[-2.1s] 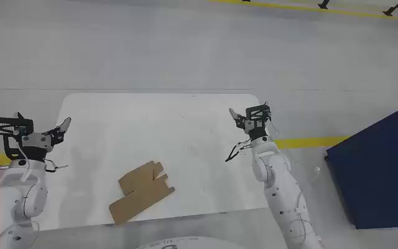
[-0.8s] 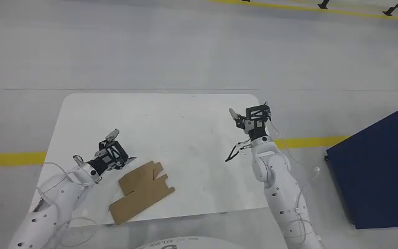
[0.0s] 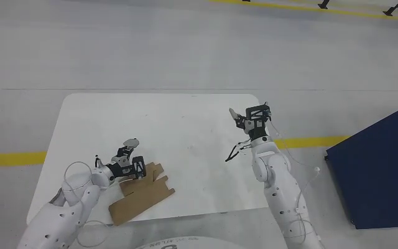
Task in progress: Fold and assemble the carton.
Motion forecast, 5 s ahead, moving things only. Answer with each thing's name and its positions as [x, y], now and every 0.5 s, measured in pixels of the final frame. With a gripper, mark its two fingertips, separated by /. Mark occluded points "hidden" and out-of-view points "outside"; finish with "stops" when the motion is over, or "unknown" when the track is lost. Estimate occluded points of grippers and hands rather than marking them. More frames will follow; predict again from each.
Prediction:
brown cardboard carton: [142, 193] [141, 199] [141, 199] [141, 199] [141, 199] [141, 199] [141, 199] [141, 199] [141, 199] [135, 190] [122, 152]
robot's left gripper: [135, 138]/[142, 168] [126, 134]/[138, 164] [73, 164]/[105, 190] [83, 176]/[108, 198] [111, 221]/[114, 234] [123, 231]/[113, 246] [125, 230]/[115, 243] [125, 223]/[119, 233] [125, 219]/[120, 229] [119, 213]/[119, 213] [105, 175]/[105, 175]

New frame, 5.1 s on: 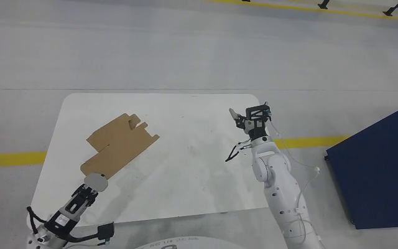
brown cardboard carton: [119, 144] [132, 139] [137, 136] [140, 133] [142, 135] [143, 137] [146, 140] [149, 143] [147, 138] [142, 126] [137, 115]
robot's left gripper: [105, 175]/[105, 175] [112, 158]/[112, 158] [113, 154]/[114, 154] [109, 145]/[109, 145] [107, 141]/[107, 141] [113, 147]/[113, 148] [116, 151]/[116, 151] [118, 150]/[118, 151] [105, 134]/[117, 159] [86, 134]/[105, 174] [111, 135]/[119, 176]
robot's right gripper: [228, 110]/[262, 102] [207, 116]/[241, 98] [200, 121]/[233, 99] [176, 126]/[196, 98] [174, 140]/[185, 109] [172, 140]/[175, 108] [172, 147]/[170, 120] [168, 141]/[168, 138] [169, 139]/[169, 139] [171, 124]/[171, 123] [164, 114]/[164, 113]

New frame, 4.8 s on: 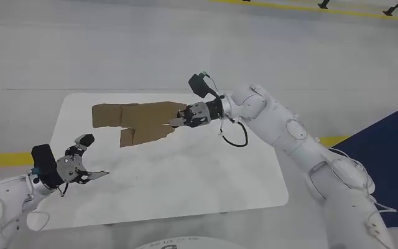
brown cardboard carton: [141, 121] [132, 106] [131, 93] [131, 73] [120, 78] [112, 92] [112, 100] [120, 112] [127, 124] [134, 134] [140, 142]
robot's left gripper: [91, 134]/[109, 174] [120, 133]/[123, 172] [124, 132]/[125, 172] [124, 131]/[125, 171] [125, 123]/[126, 154] [126, 114]/[128, 132] [126, 119]/[126, 119] [123, 128]/[123, 128] [126, 149]/[126, 149] [129, 152]/[129, 153] [134, 160]/[134, 160]
robot's right gripper: [168, 123]/[168, 123] [163, 113]/[163, 113] [160, 106]/[160, 106] [157, 91]/[157, 91] [148, 89]/[148, 89] [137, 105]/[137, 105] [138, 105]/[138, 105] [154, 90]/[156, 87] [150, 97]/[156, 93] [142, 124]/[151, 110] [145, 132]/[148, 122]

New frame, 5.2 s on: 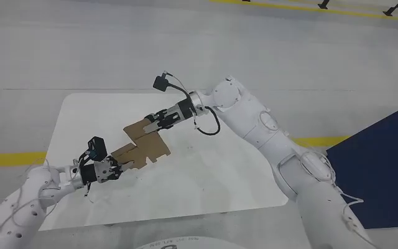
brown cardboard carton: [142, 145] [142, 138] [136, 119] [132, 116] [131, 119] [131, 121] [131, 123] [133, 131] [136, 140] stops
robot's left gripper: [135, 161]/[135, 161] [136, 160]/[137, 162] [116, 136]/[129, 168] [112, 128]/[130, 159] [125, 130]/[144, 163] [115, 132]/[134, 164] [109, 136]/[127, 169] [94, 132]/[121, 168] [104, 143]/[118, 188] [116, 139]/[124, 183] [119, 126]/[130, 170]
robot's right gripper: [143, 132]/[145, 127] [142, 126]/[142, 126] [147, 92]/[147, 92] [141, 95]/[141, 95] [135, 96]/[135, 96] [136, 99]/[136, 99] [137, 101]/[137, 100] [139, 109]/[139, 108] [137, 120]/[137, 120] [136, 126]/[137, 126] [135, 122]/[136, 122]

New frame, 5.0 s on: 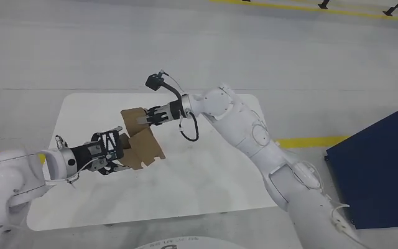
brown cardboard carton: [136, 141] [136, 126] [135, 125] [138, 127] [138, 132] [138, 125] [123, 115] [108, 106] [99, 87] [106, 75] [123, 78]
robot's left gripper: [119, 126]/[130, 170] [99, 122]/[116, 167] [99, 122]/[116, 167] [118, 132]/[127, 179] [125, 129]/[132, 161] [131, 136]/[131, 137] [122, 131]/[122, 131] [108, 122]/[108, 122] [76, 88]/[75, 87] [106, 79]/[106, 79] [119, 87]/[119, 86]
robot's right gripper: [135, 122]/[136, 122] [153, 95]/[153, 95] [151, 102]/[150, 102] [153, 105]/[153, 105] [152, 111]/[152, 111] [154, 115]/[153, 110] [190, 99]/[172, 88] [190, 99]/[172, 88] [190, 99]/[172, 88] [190, 99]/[172, 88] [161, 77]/[161, 73]

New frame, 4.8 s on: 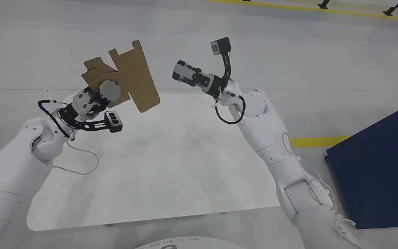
brown cardboard carton: [123, 77] [124, 80] [131, 82] [127, 85] [125, 99] [127, 97] [133, 117] [139, 127] [146, 133] [148, 137] [150, 138]
robot's left gripper: [118, 82]/[118, 82] [120, 86]/[120, 85] [129, 88]/[129, 88] [120, 82]/[120, 81] [122, 106]/[122, 105] [128, 108]/[128, 108] [133, 131]/[133, 131] [139, 138]/[139, 138] [143, 144]/[143, 145] [145, 149]/[145, 149] [116, 121]/[114, 128]
robot's right gripper: [177, 69]/[172, 67] [149, 84]/[153, 79] [138, 97]/[144, 90] [171, 76]/[163, 73] [195, 68]/[177, 72] [168, 91]/[167, 87] [159, 115]/[164, 100] [156, 126]/[156, 117] [157, 125]/[156, 117] [157, 121]/[157, 121] [157, 123]/[157, 123]

